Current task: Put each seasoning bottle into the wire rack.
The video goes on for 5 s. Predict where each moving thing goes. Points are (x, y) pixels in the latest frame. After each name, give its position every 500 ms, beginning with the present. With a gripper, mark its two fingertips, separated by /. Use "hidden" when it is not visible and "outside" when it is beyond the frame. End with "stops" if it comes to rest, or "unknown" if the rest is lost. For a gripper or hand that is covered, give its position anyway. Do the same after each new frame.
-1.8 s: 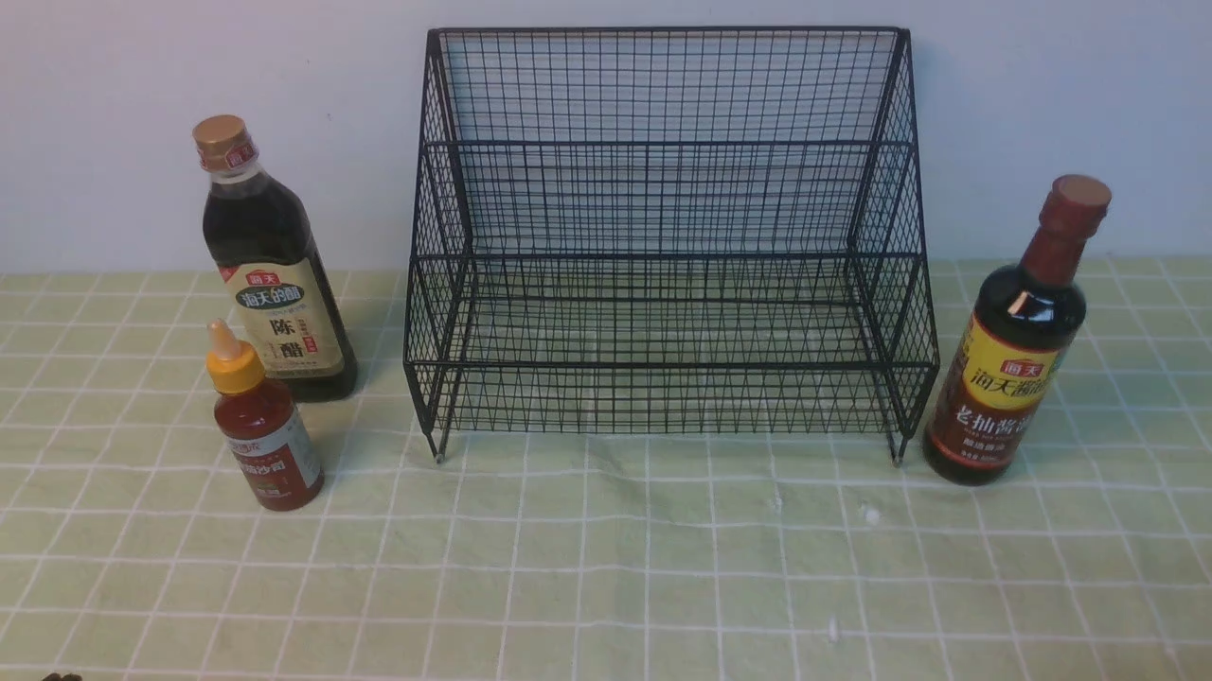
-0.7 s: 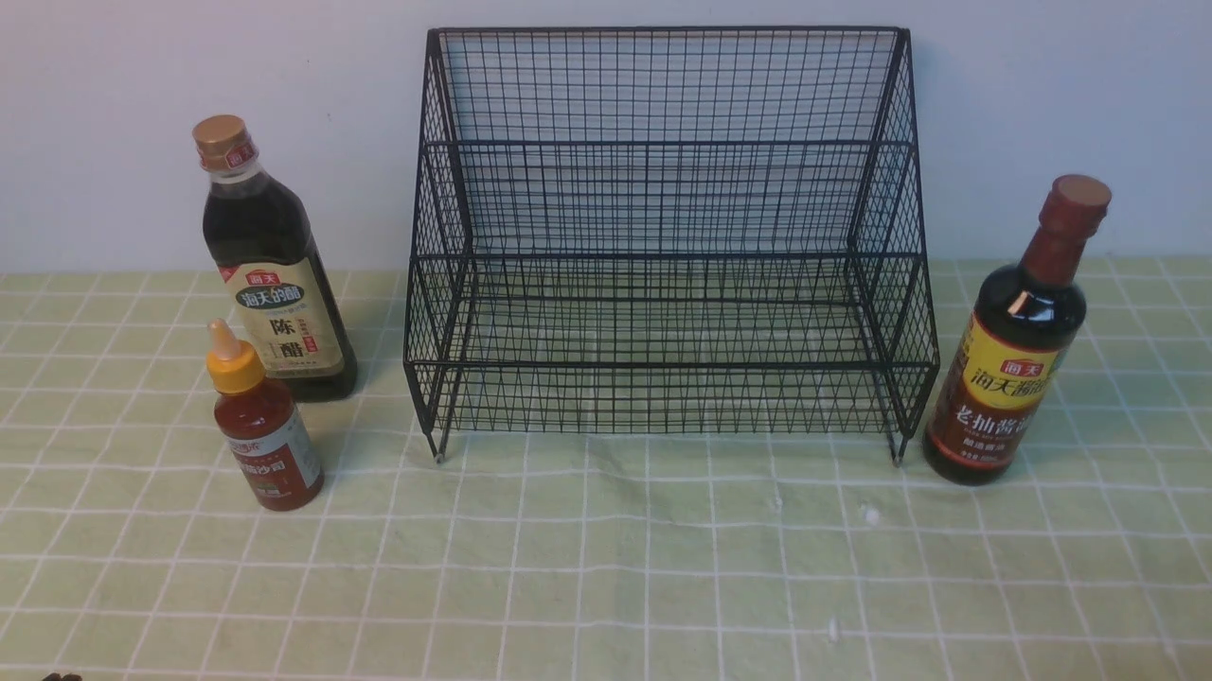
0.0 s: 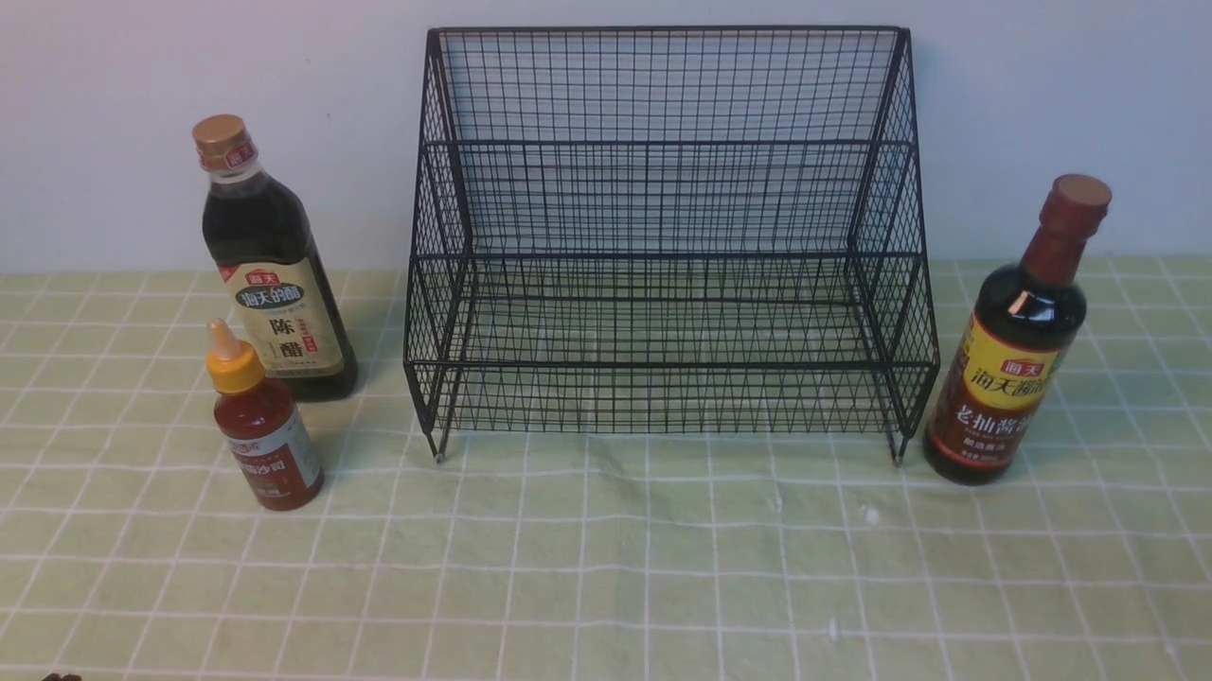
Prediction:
dark soy sauce bottle with yellow and red label: (1015, 340) (1015, 340) (1015, 340) (1016, 340) (1018, 340) (1008, 307) (981, 224) (954, 141) (915, 87) (886, 146) (862, 198)
robot's right gripper: outside outside (1155, 85)/outside (1032, 179)/(1132, 175) (1009, 241)/(1086, 235) (1037, 258)/(1080, 250) outside outside outside (891, 15)/(930, 6) (855, 107)/(890, 97)

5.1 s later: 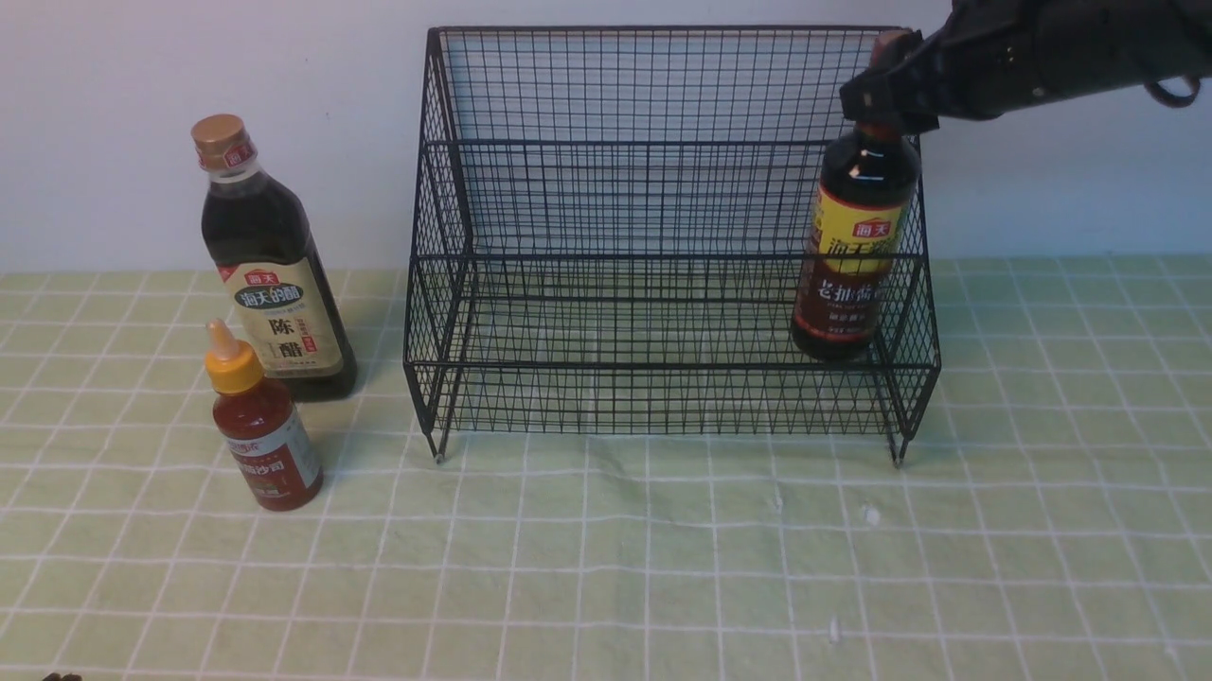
robot's left gripper: outside outside outside outside outside outside outside outside outside outside (99, 284)/(199, 293)
robot's right gripper: (846, 104)/(885, 93) (880, 18)/(937, 4) outside outside outside outside stops

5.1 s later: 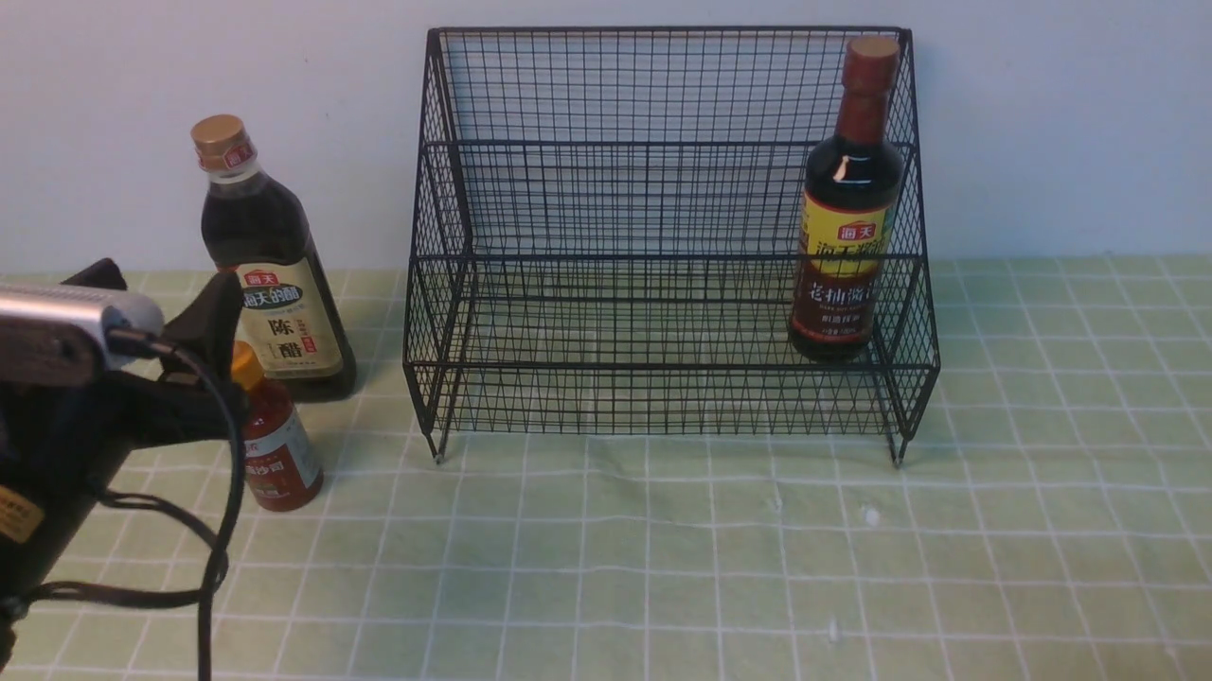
small red sauce bottle with yellow cap: (263, 424) (263, 424) (263, 424) (327, 341) (407, 238) (494, 245) (509, 312) (506, 328) stops
robot's left gripper: (129, 274)/(231, 283) (178, 285)/(267, 282) (229, 334)/(270, 333) (180, 266)/(227, 270) (324, 69)/(371, 81) (503, 147)/(541, 159) (521, 233)/(555, 243) (489, 248)/(548, 266) (291, 78)/(377, 94) (154, 54)/(241, 58) (223, 136)/(293, 138)

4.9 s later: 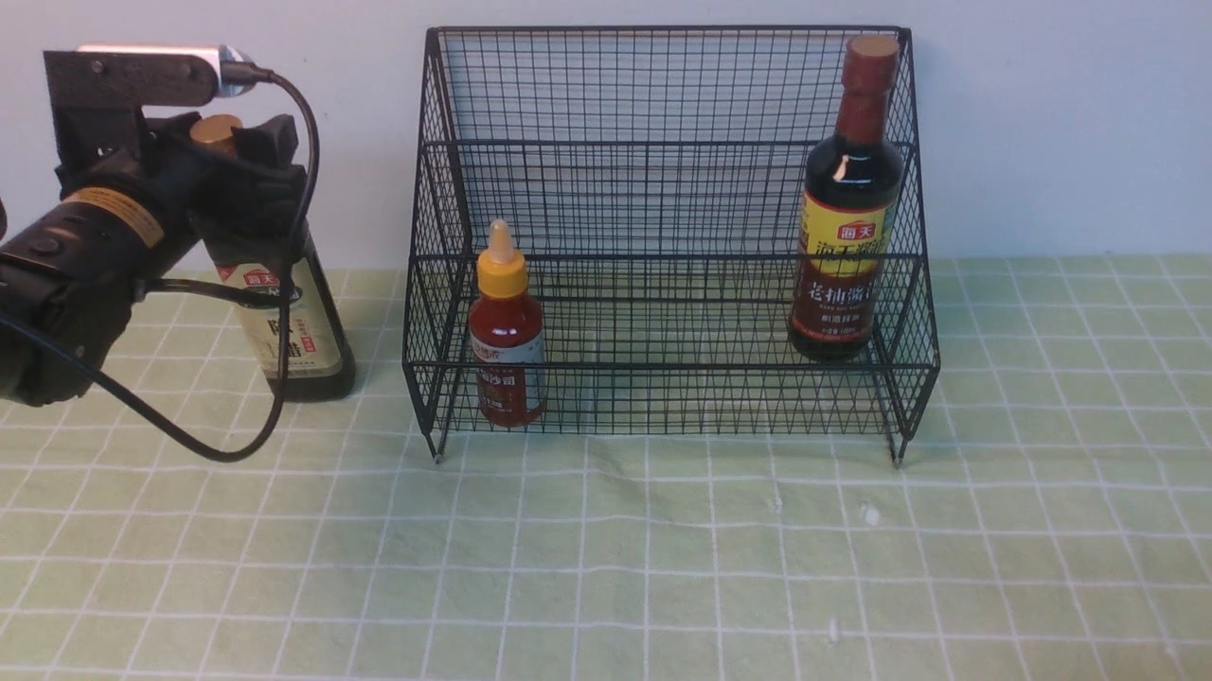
vinegar bottle with beige label: (273, 267) (266, 236) (216, 80) (306, 13) (381, 80) (455, 147) (470, 199) (500, 206) (504, 208) (530, 208) (530, 208)
robot's left gripper: (216, 128)/(292, 129) (218, 133)/(267, 138) outside outside outside outside (439, 48)/(487, 49) (479, 65)/(526, 68) (458, 40)/(525, 48) outside (146, 72)/(146, 72)

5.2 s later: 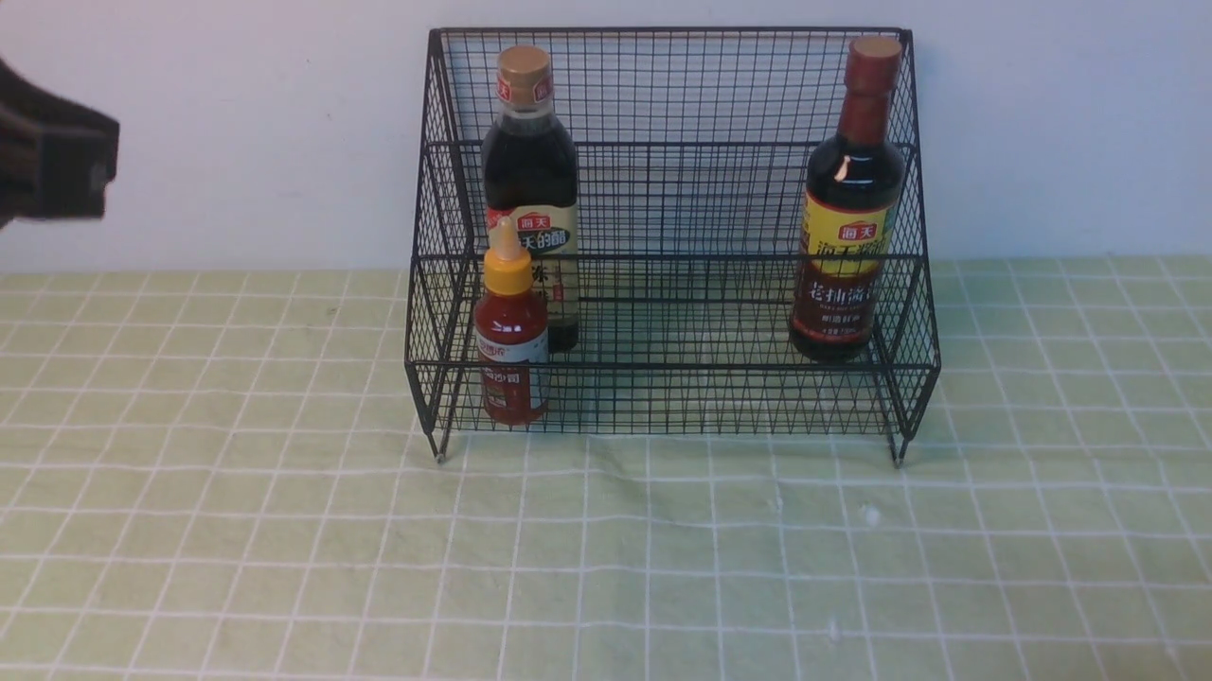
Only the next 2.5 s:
robot's left gripper: (99, 135)/(99, 135) (11, 380)/(11, 380) outside (59, 669)/(59, 669) outside outside

